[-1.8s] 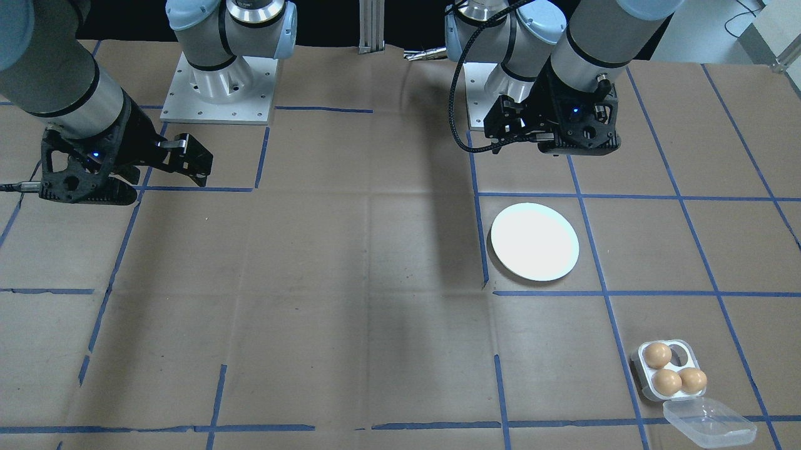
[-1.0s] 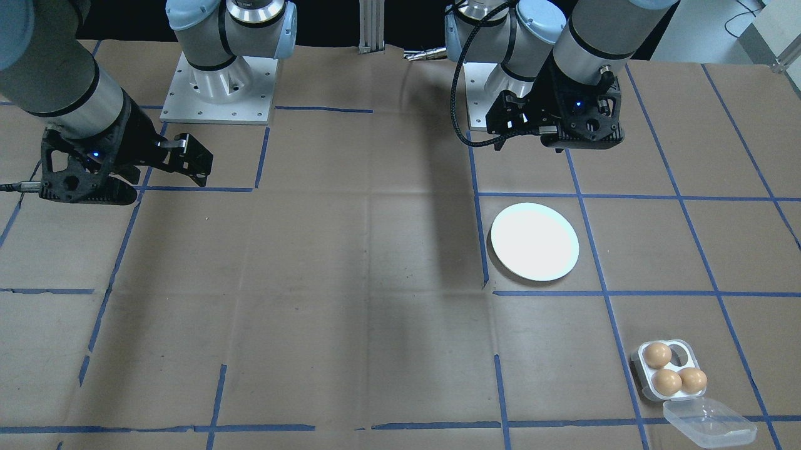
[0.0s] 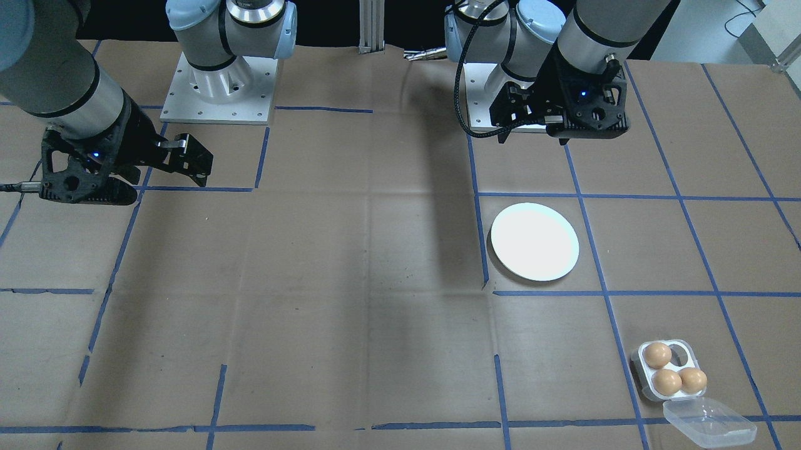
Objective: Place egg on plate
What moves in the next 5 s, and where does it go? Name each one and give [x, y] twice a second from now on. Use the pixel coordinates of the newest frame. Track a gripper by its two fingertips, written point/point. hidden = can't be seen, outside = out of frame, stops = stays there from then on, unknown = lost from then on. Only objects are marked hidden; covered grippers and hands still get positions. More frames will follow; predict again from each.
robot's left gripper: [561, 138]/[504, 136] [573, 130]/[516, 130] [618, 176]/[567, 180] [658, 240]/[609, 247] [693, 290]/[645, 295] [700, 327]/[654, 333] [689, 341]/[650, 349] [684, 343]/[647, 352] [684, 344]/[648, 353] [681, 346]/[646, 355] [677, 347]/[645, 356]

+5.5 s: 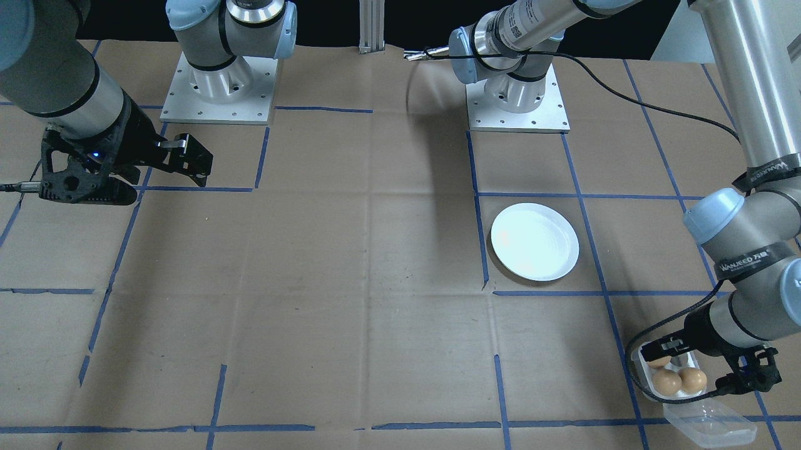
brown egg: [658, 355] [659, 355] [661, 355] [653, 322] [616, 279] [561, 235] [557, 239] [558, 247] [556, 257] [555, 262] [557, 265]
robot's left gripper: [672, 349]/[648, 356] [662, 353]/[653, 356] [661, 352]/[658, 354] [661, 329]/[659, 330] [617, 265]/[615, 266] [571, 228]/[557, 233] [574, 222]/[539, 235] [593, 243]/[556, 255] [653, 295]/[608, 304] [705, 338]/[655, 339] [732, 369]/[677, 353]

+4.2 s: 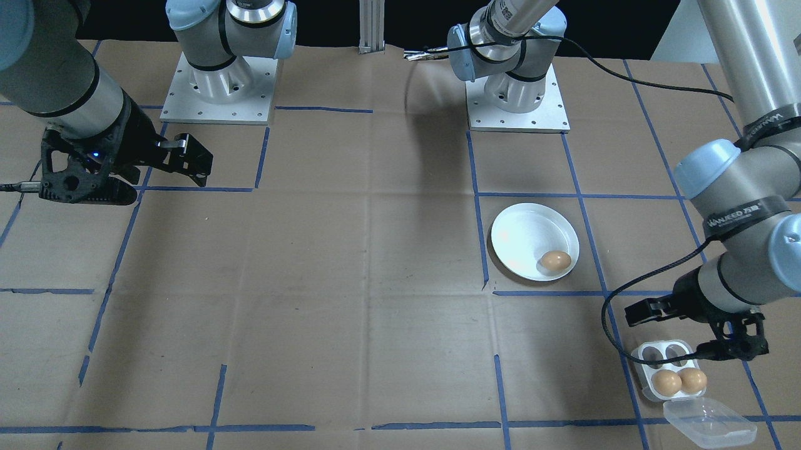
brown egg: [692, 379] [692, 379] [692, 379] [692, 379] [693, 381] [696, 385] [695, 386] [694, 387] [694, 387] [683, 351] [666, 305]
robot's left gripper: [681, 317]/[634, 323] [720, 357]/[667, 350] [734, 377]/[680, 354] [736, 389]/[685, 359] [729, 408]/[686, 370] [716, 410]/[680, 373] [705, 401]/[686, 381] [695, 392]/[692, 389] [695, 387]/[695, 387] [703, 359]/[703, 359] [671, 307]/[671, 307]

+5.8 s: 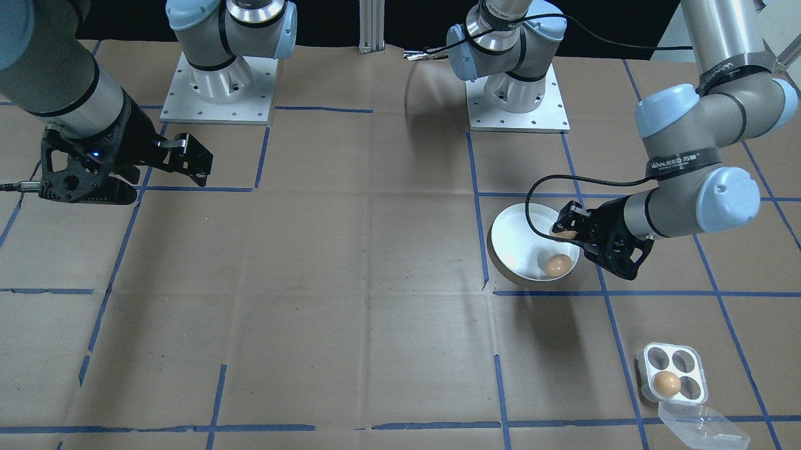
brown egg: [667, 384] [667, 384] [667, 384] [667, 384] [667, 384] [667, 384] [667, 384] [666, 385] [666, 385] [667, 385] [665, 364]
robot's left gripper: [570, 237]/[564, 234] [570, 238]/[536, 220] [589, 251]/[551, 236] [646, 288]/[600, 274] [684, 334]/[633, 322] [693, 364]/[642, 353] [698, 385]/[647, 375] [697, 395]/[647, 385] [689, 393]/[649, 385] [677, 389]/[655, 384] [668, 386]/[665, 385]

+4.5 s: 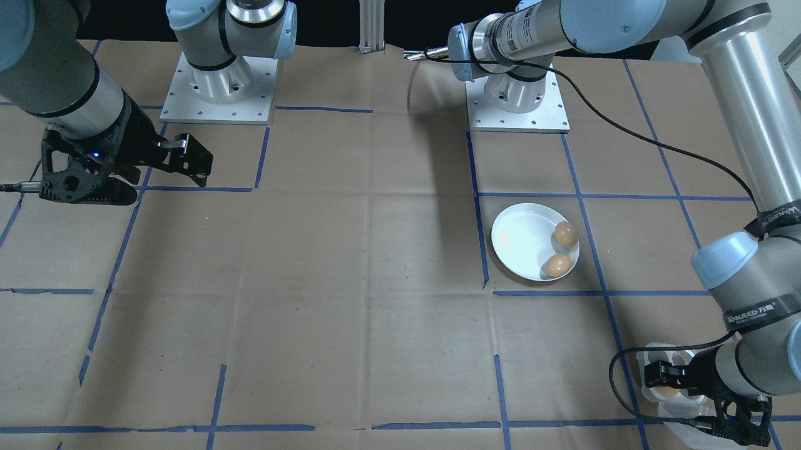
brown egg: [667, 385] [665, 363] [663, 341] [636, 296] [583, 252] [542, 236] [526, 248] [513, 256] stops
robot's left gripper: [677, 389]/[656, 385] [668, 385]/[665, 385] [671, 359]/[671, 359] [630, 289]/[630, 289] [572, 231]/[569, 232] [562, 228]/[527, 234] [563, 230]/[529, 237] [583, 247]/[536, 249] [548, 225]/[493, 218] [564, 201]/[505, 195] [574, 205]/[515, 201]

